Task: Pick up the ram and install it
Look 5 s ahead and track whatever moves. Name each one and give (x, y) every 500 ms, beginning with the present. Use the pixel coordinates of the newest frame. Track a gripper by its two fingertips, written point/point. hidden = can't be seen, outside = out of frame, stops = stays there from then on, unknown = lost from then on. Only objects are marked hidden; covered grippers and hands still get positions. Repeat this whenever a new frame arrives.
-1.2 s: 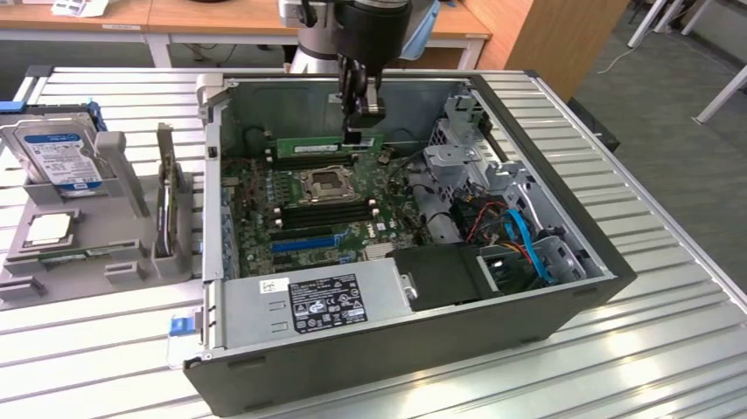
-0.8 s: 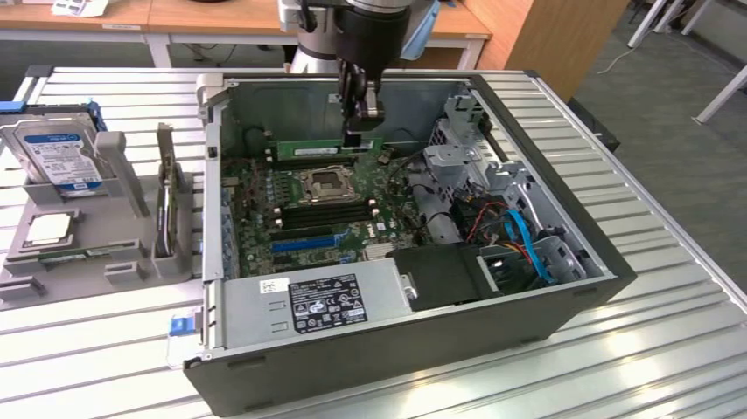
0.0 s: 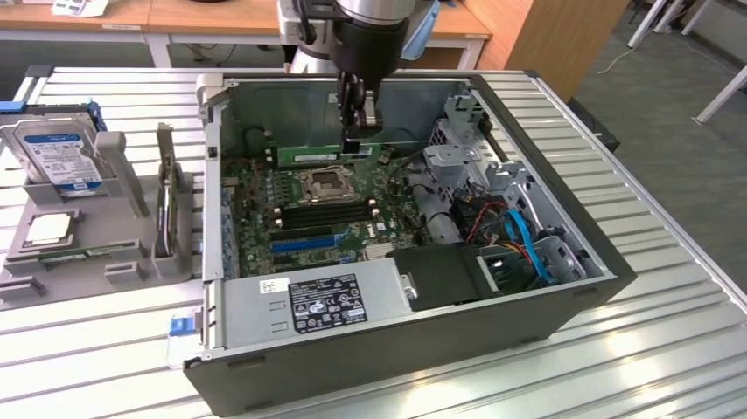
green RAM stick: (328, 152) (328, 156) (327, 159) (327, 162) (327, 166) (327, 169) (326, 176) (326, 183) (326, 185) stops
black robot gripper: (351, 152)/(350, 149) (351, 156)/(350, 152) (351, 159)/(350, 155) (350, 162)/(349, 159) (350, 166)/(349, 162) (349, 169)/(348, 166) (348, 176)/(347, 172) (347, 182)/(345, 179) (346, 184)/(345, 181) stops

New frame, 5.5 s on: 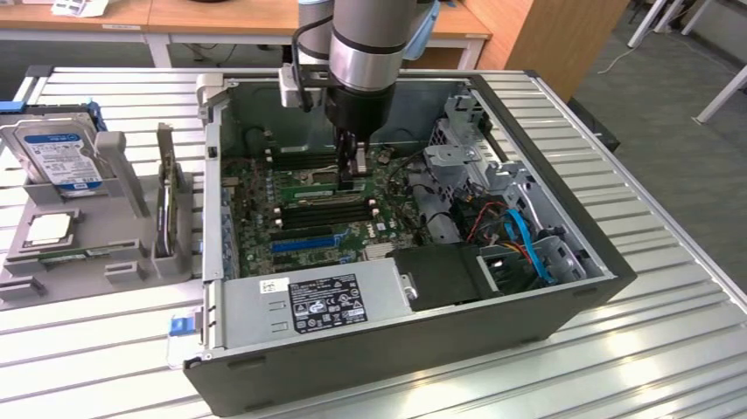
green RAM stick: (326, 191) (329, 191) (330, 191) (330, 192) (330, 194) (330, 195) (330, 197) (330, 199) (329, 203) stops

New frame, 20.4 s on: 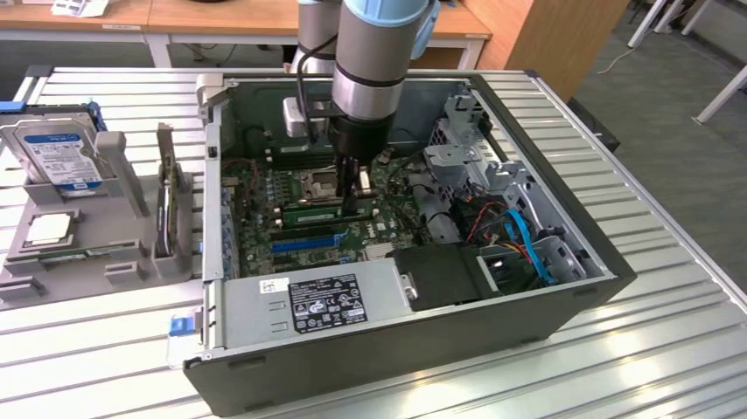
black robot gripper: (350, 215)/(342, 198) (351, 210)/(343, 193) (352, 205)/(344, 187) (353, 200)/(345, 182) (354, 196)/(345, 177) (355, 191)/(346, 173) (355, 186)/(347, 168) (356, 182)/(347, 164) (357, 177)/(348, 159) (358, 173)/(348, 155) (358, 171)/(349, 152)

